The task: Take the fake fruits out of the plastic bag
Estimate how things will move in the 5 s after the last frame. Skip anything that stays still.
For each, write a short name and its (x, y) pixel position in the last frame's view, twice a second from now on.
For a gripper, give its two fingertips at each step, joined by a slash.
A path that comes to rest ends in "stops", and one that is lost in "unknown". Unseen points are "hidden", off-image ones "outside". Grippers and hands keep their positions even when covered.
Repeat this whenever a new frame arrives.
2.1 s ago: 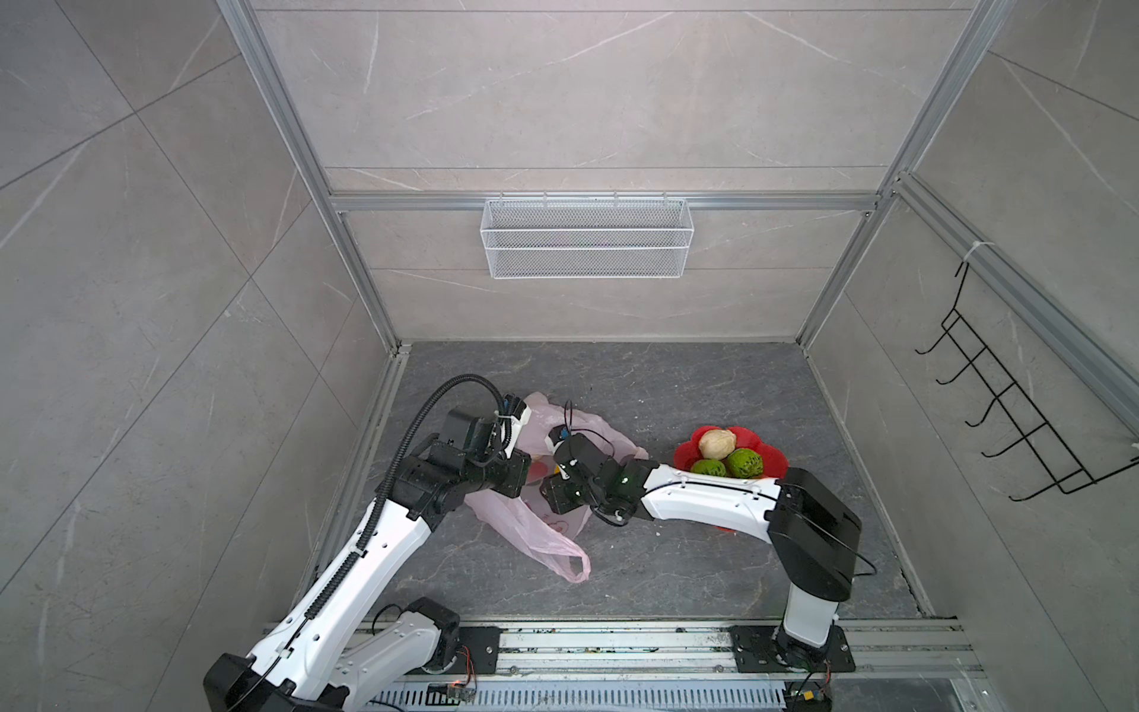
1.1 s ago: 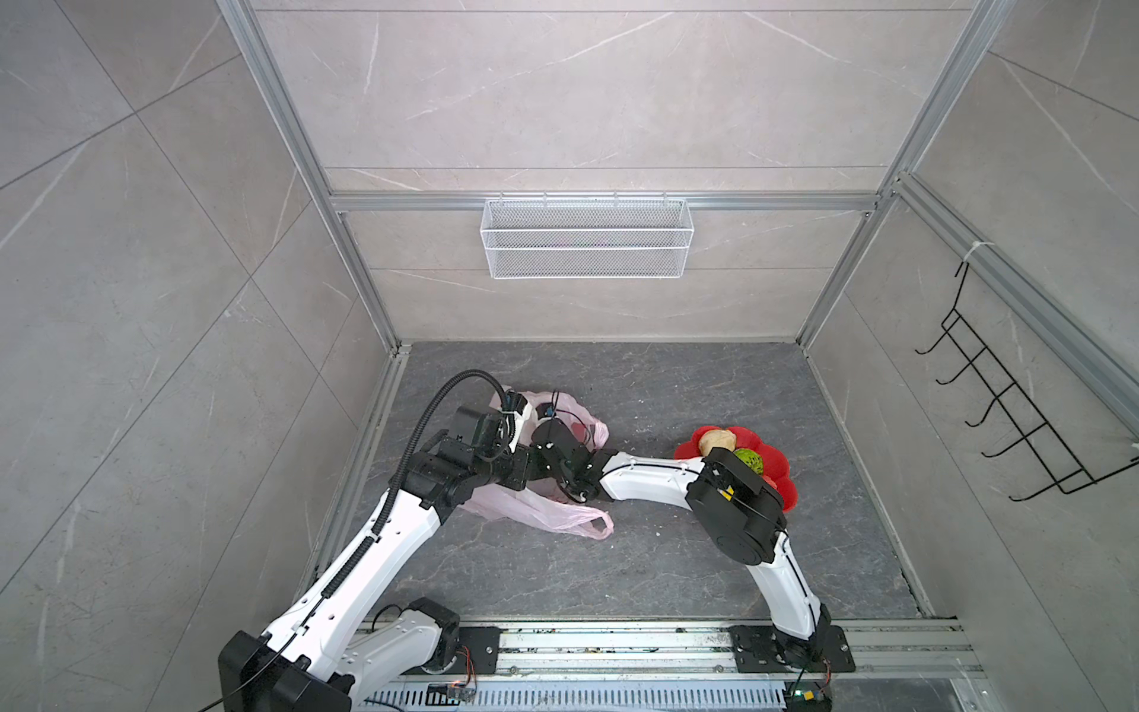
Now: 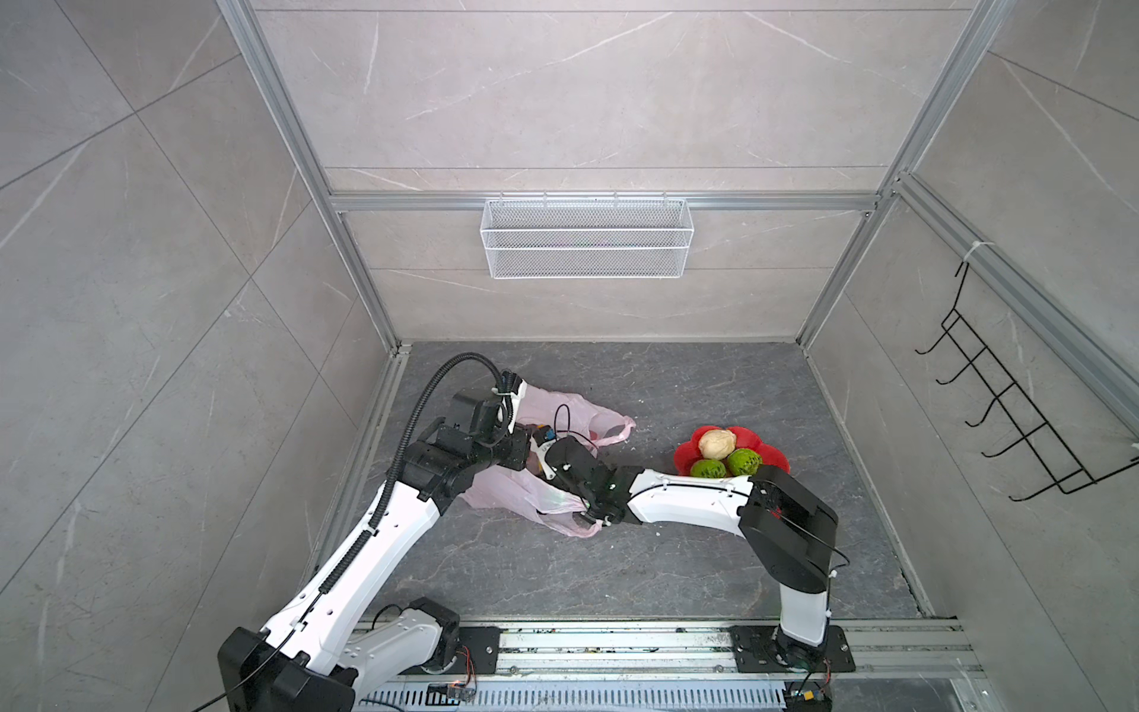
pink plastic bag: (541, 461) (535, 462) (530, 465) stops
robot's left gripper: (528, 430)/(530, 430) (530, 447)/(532, 448) (521, 452)/(521, 452) (510, 463)/(510, 463) (511, 460)/(511, 460) (515, 460)/(515, 460) (517, 462)/(517, 462) (515, 467)/(515, 467) stops
robot's right gripper: (517, 492)/(537, 483) (503, 459)/(526, 452) (494, 459)/(523, 451) (489, 459)/(521, 451) (487, 450)/(521, 444) (481, 441)/(516, 436) (486, 446)/(514, 442) (512, 454)/(536, 451) (501, 448)/(531, 443) (478, 442)/(510, 436) (476, 453)/(501, 446)

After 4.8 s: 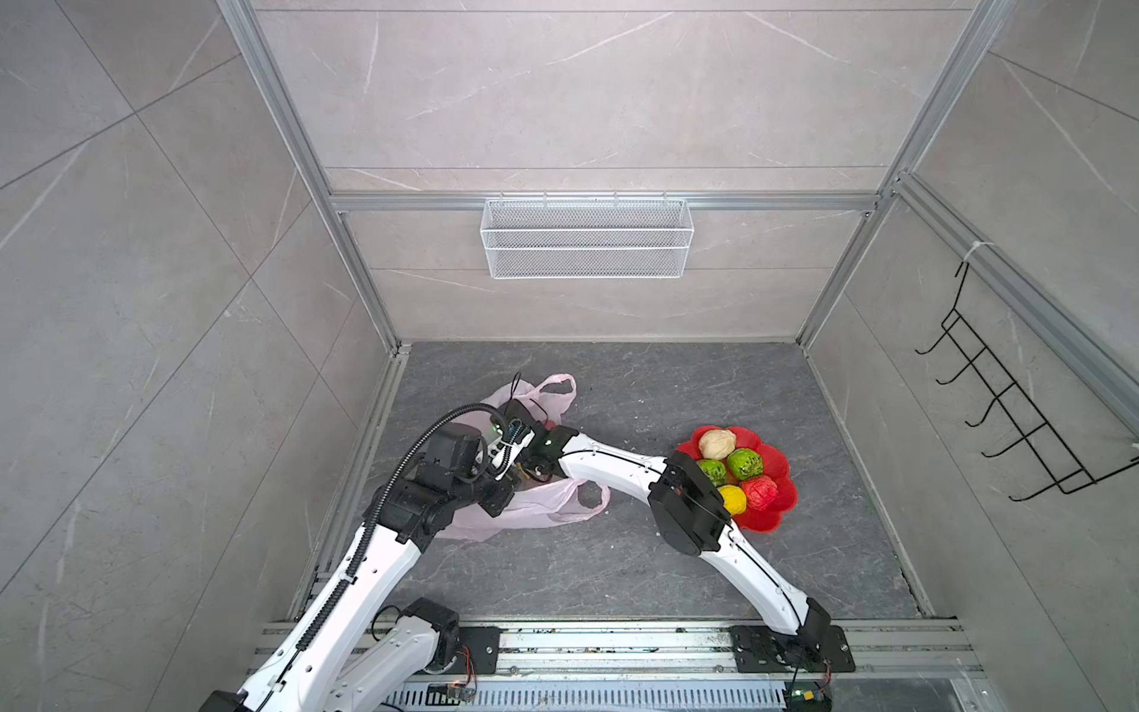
beige fake fruit: (521, 472) (521, 472) (529, 466) (539, 455) (539, 456) (538, 465) (542, 465) (550, 450) (567, 433) (610, 417) (652, 401)
robot's left gripper: (521, 469)/(521, 469) (519, 469)/(519, 469) (519, 464)/(521, 466) (527, 442)/(530, 445) (527, 433)/(531, 436) (523, 426)/(523, 427) (515, 422)/(515, 422) (511, 420)/(511, 420) (500, 421)/(500, 421) stops
robot's right gripper: (475, 450)/(506, 442) (478, 451)/(498, 446) (504, 448)/(522, 445) (540, 457)/(559, 456) (530, 447)/(548, 445) (536, 465)/(554, 462) (542, 473)/(560, 467) (554, 451)/(571, 443) (548, 442)/(564, 435) (550, 444)/(565, 437) (606, 423)/(622, 415)

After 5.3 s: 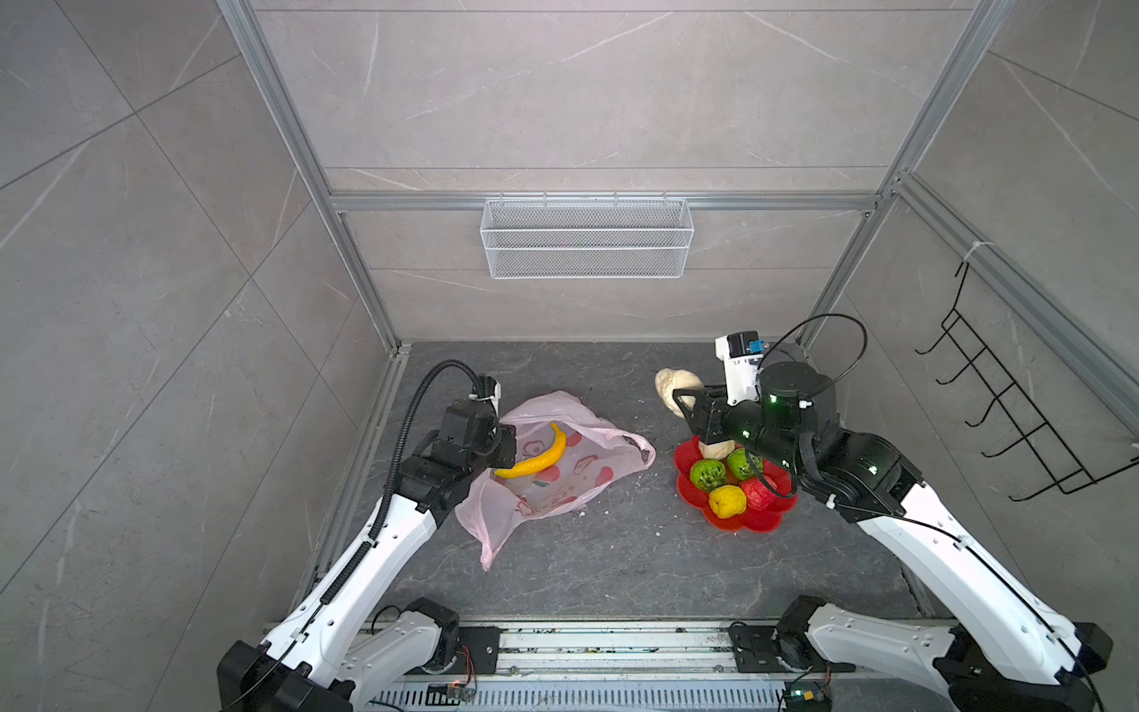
beige fake fruit: (678, 392) hidden hidden hidden hidden (742, 475) hidden hidden (742, 475) hidden (742, 475)
robot's left gripper: (505, 428)/(505, 428) (508, 429)/(508, 429) (508, 430)/(508, 430) (508, 430)/(508, 430) (508, 429)/(508, 429) (512, 432)/(512, 432) (514, 441)/(514, 441) (516, 449)/(516, 449) (519, 452)/(519, 452) (522, 449)/(522, 449) (530, 431)/(530, 431)
robot's right gripper: (675, 394)/(696, 390) (721, 452)/(744, 454) (725, 465)/(747, 467) (725, 467)/(747, 469) (723, 473)/(755, 477) (715, 443)/(751, 446) (582, 470)/(607, 463) (532, 497)/(548, 497) (538, 455)/(553, 460) (542, 455)/(558, 459) (553, 467)/(567, 470)

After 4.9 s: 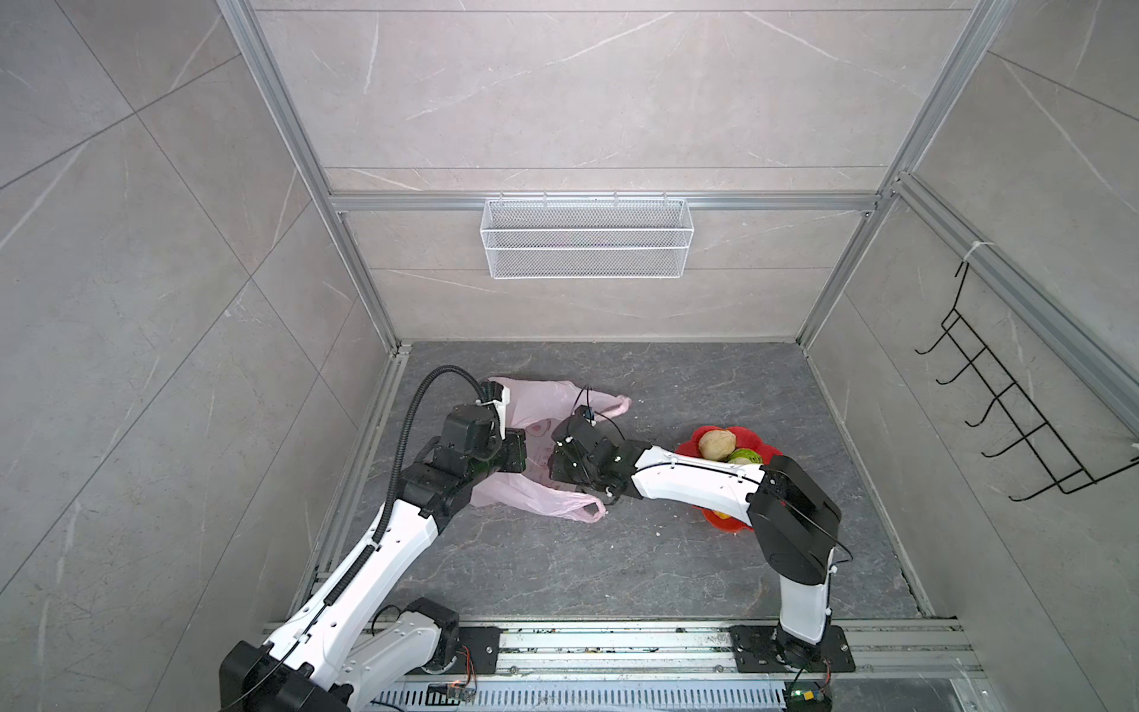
pink plastic bag: (545, 449) (550, 454) (549, 458) (543, 460) (538, 461) (533, 463) (524, 451) (516, 454) stops
robot's left gripper: (525, 434)/(526, 434) (539, 443)/(539, 443) (536, 447)/(536, 447) (517, 448)/(517, 448) (512, 441)/(512, 441) (514, 440)/(514, 440) (522, 449)/(522, 449) (511, 453)/(512, 453) stops
robot's right gripper: (548, 462)/(563, 465) (550, 460)/(565, 464) (544, 460)/(559, 464) (528, 479)/(540, 480) (521, 489)/(534, 487) (509, 486)/(522, 483) (497, 458)/(515, 457) (485, 457)/(511, 458) (478, 457)/(504, 459) (481, 453)/(501, 457) (506, 458)/(511, 459)

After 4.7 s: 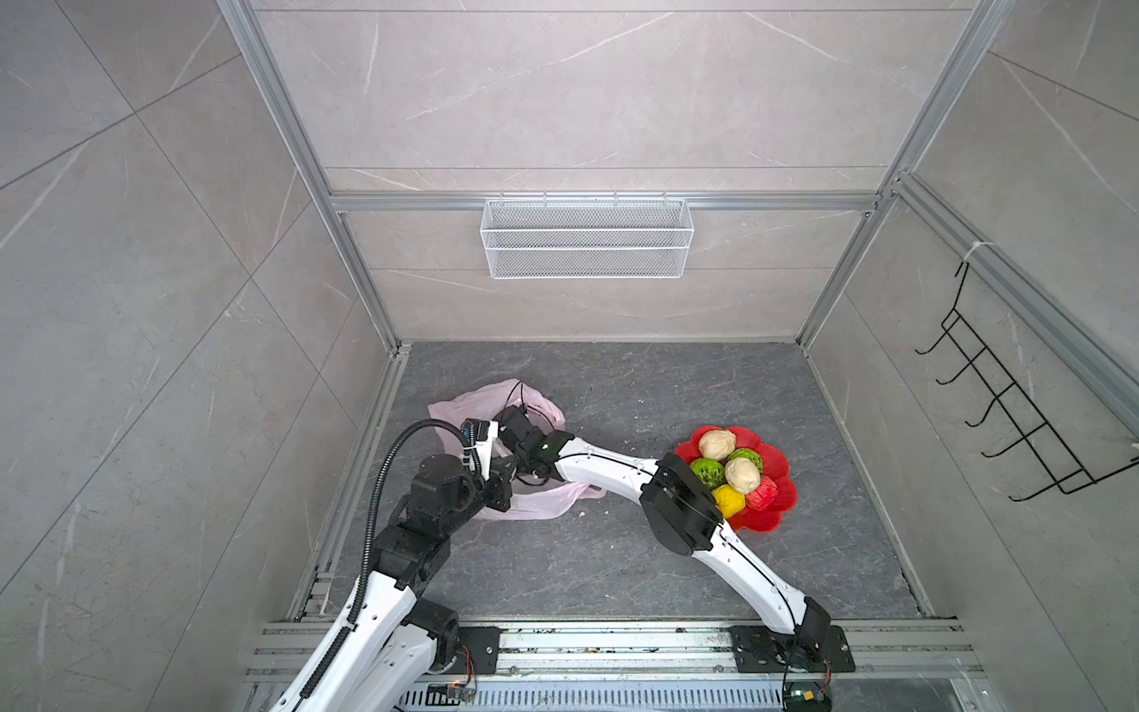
pink plastic bag: (507, 452) (514, 456) (521, 454) (525, 463) (528, 472) (532, 479) (525, 481) (525, 481) (532, 472) (550, 463) (557, 454)
yellow fake banana: hidden hidden hidden hidden hidden (529, 495) (525, 493) (523, 491) (536, 481) (546, 468) (542, 447)
robot's left gripper: (519, 457)/(519, 457) (512, 463)/(512, 463) (523, 462)/(523, 462) (536, 459)/(536, 459) (529, 483)/(529, 483) (515, 500)/(515, 500) (516, 503)/(516, 503) (516, 501)/(516, 501) (511, 499)/(511, 499) (513, 492)/(513, 492) (532, 483)/(535, 484)
robot's right gripper: (486, 454)/(497, 456) (520, 463)/(524, 463) (522, 459)/(527, 459) (533, 464)/(543, 465) (521, 471)/(541, 471) (520, 479)/(545, 478) (511, 484)/(536, 482) (517, 486)/(528, 485) (530, 468)/(542, 469) (543, 448)/(554, 450) (538, 425)/(548, 428)

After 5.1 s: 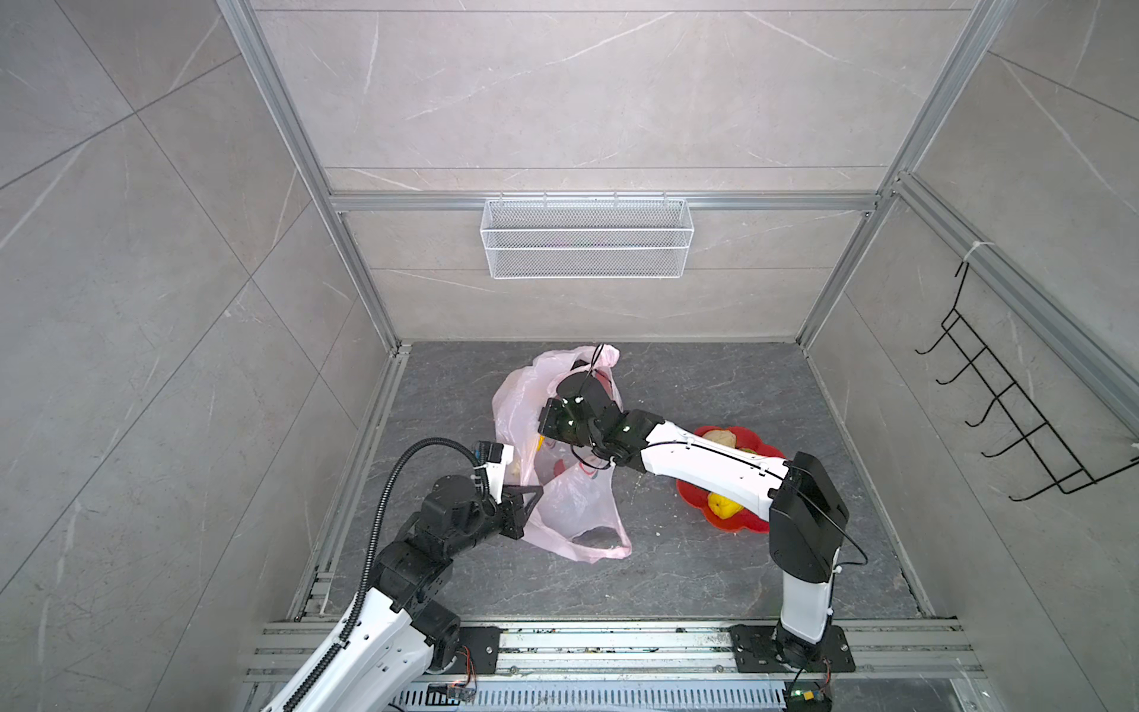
pink plastic bag: (559, 452) (562, 440) (557, 447) (550, 407) (526, 420) (526, 428) (527, 429) (527, 429) (527, 429) (527, 431) (536, 438)
yellow fake banana: (541, 441) (547, 450) (564, 452) (591, 482) (701, 470) (757, 479) (762, 485) (759, 490) stops
robot's left gripper: (542, 489)/(544, 490) (532, 486)/(532, 486) (525, 479)/(526, 479) (514, 420)/(515, 420) (505, 414)/(506, 415) (510, 425)/(511, 425) (511, 428)/(512, 428) (513, 429)/(514, 429) (513, 429)/(514, 429) (511, 429)/(515, 429) (492, 413)/(539, 417)
robot's right gripper: (533, 414)/(543, 417) (547, 420)/(558, 421) (556, 429)/(568, 430) (582, 473)/(594, 471) (701, 452)/(715, 454) (775, 472)/(788, 479) (772, 478)/(785, 485) (769, 484)/(783, 491) (765, 485)/(786, 496) (785, 458)/(811, 472) (820, 456)/(834, 466)

